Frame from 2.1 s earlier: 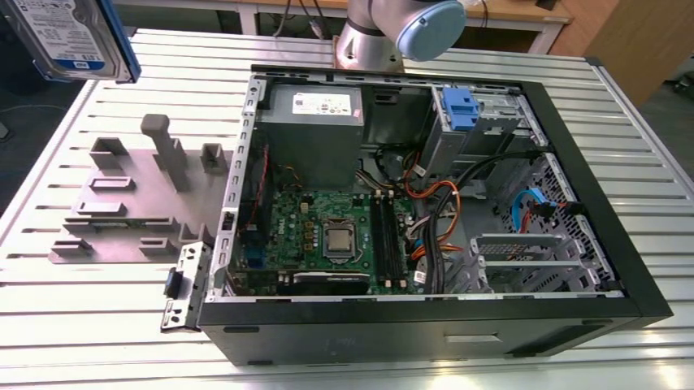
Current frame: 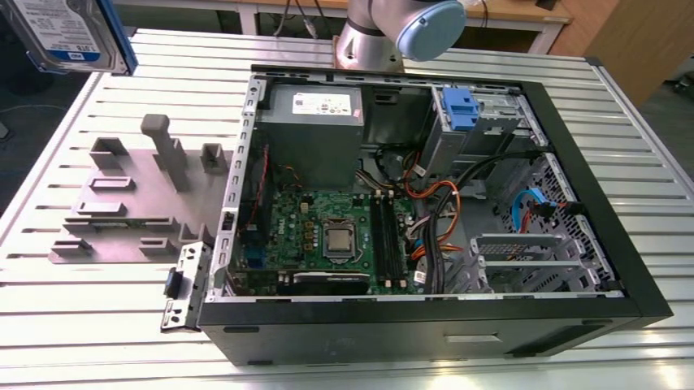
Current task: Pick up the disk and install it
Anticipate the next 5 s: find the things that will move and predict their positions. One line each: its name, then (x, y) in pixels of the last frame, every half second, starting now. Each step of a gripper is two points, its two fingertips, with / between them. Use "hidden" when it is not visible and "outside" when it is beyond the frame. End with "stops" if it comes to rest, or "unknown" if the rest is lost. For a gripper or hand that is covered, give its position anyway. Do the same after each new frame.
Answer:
hard disk in blue caddy: (62, 13) (60, 10) (57, 7) (55, 4) (54, 3) (53, 2) (56, 2) (64, 4) (73, 6) (85, 9) (103, 11)

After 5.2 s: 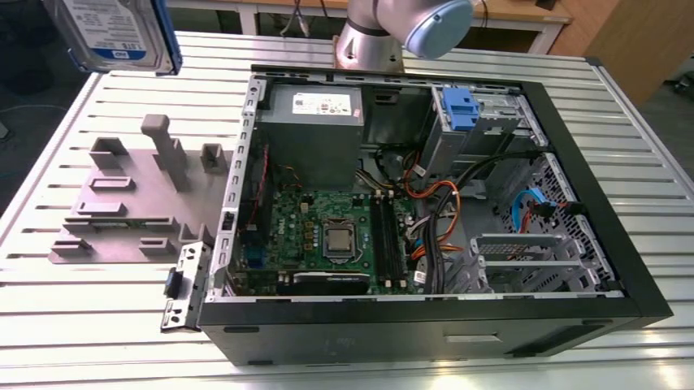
hard disk in blue caddy: (110, 12) (115, 17) (121, 23) (139, 25) (164, 26) (188, 27) (211, 27) (233, 28) (247, 32) (254, 38) (263, 44)
gripper: outside outside outside outside outside outside outside outside outside outside/(202, 8) outside/(217, 14)

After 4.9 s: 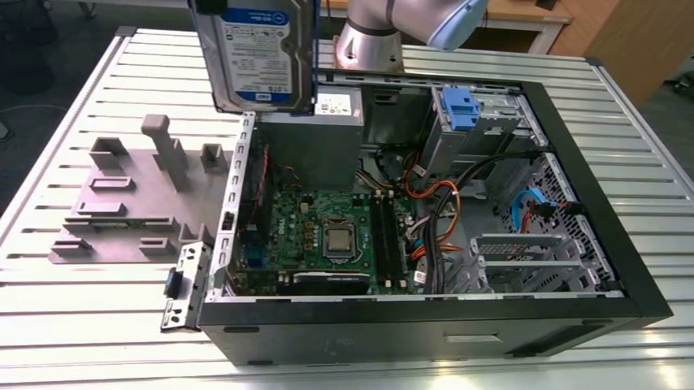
hard disk in blue caddy: (258, 43) (283, 45) (308, 46) (333, 48) (358, 50) (372, 50) (383, 51) (394, 52) (398, 52) stops
gripper: outside/(212, 13) (244, 1)/(239, 16) (277, 4)/(274, 19) (300, 6)/(299, 21) (323, 8)/(322, 23) (341, 10)/(341, 25) (358, 12)/(360, 27) (365, 12)/(367, 27) stops

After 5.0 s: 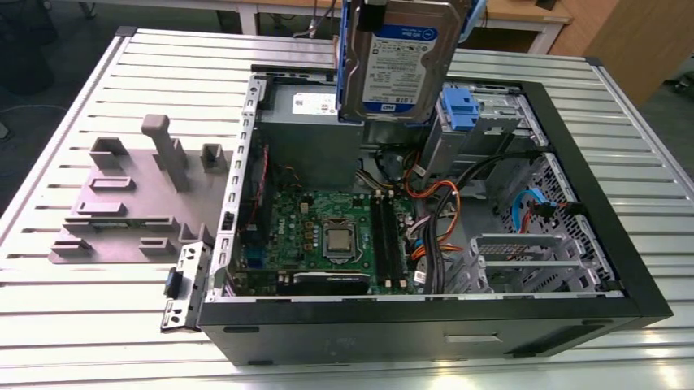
hard disk in blue caddy: (399, 53) (399, 54) (399, 56) (400, 58) (401, 60) (401, 61) (402, 63) (402, 64) (403, 67) stops
gripper: (365, 13)/(367, 29) (365, 14)/(367, 29) (366, 16)/(367, 32) (366, 19)/(368, 35) (366, 19)/(368, 35) (366, 20)/(368, 36) (366, 21)/(368, 37) (366, 25)/(368, 42) (366, 26)/(368, 42) (367, 28)/(369, 44) (367, 32)/(369, 49)

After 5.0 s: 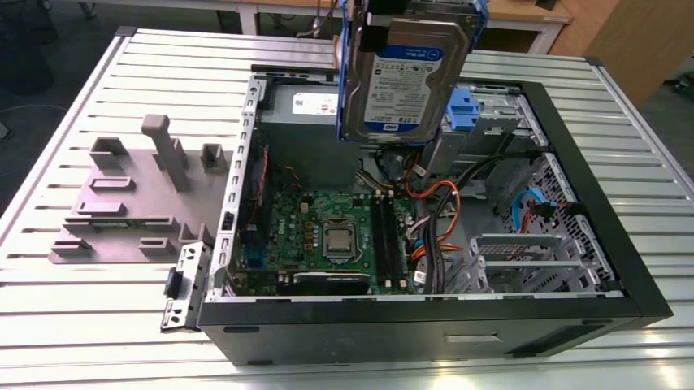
hard disk in blue caddy: (404, 71) (405, 73) (405, 74) (405, 75) (405, 76) (406, 79) (408, 85) (410, 93) (412, 99) (414, 101) (417, 103)
gripper: (367, 32)/(369, 49) (367, 34)/(370, 52) (368, 37)/(370, 54) (368, 37)/(370, 55) (368, 38)/(370, 55) (368, 38)/(370, 56) (369, 44)/(371, 62) (370, 52)/(372, 71) (370, 58)/(373, 78) (372, 60)/(374, 80) (378, 62)/(381, 82)

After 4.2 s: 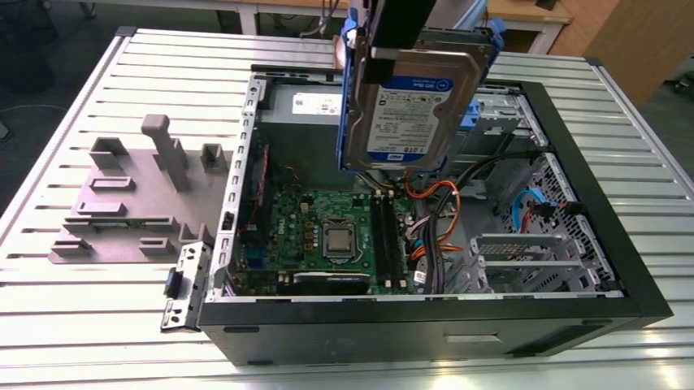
hard disk in blue caddy: (412, 101) (415, 102) (419, 103) (421, 104) (421, 104) (425, 106) (430, 108) (435, 111) (440, 114) (443, 122) (455, 127)
gripper: (371, 59)/(373, 79) (374, 61)/(377, 81) (379, 62)/(382, 82) (381, 62)/(384, 82) (381, 62)/(384, 83) (381, 65)/(384, 85) (382, 69)/(385, 89) (389, 70)/(393, 91) (400, 71)/(404, 92) (401, 79)/(406, 101) (407, 85)/(412, 108)

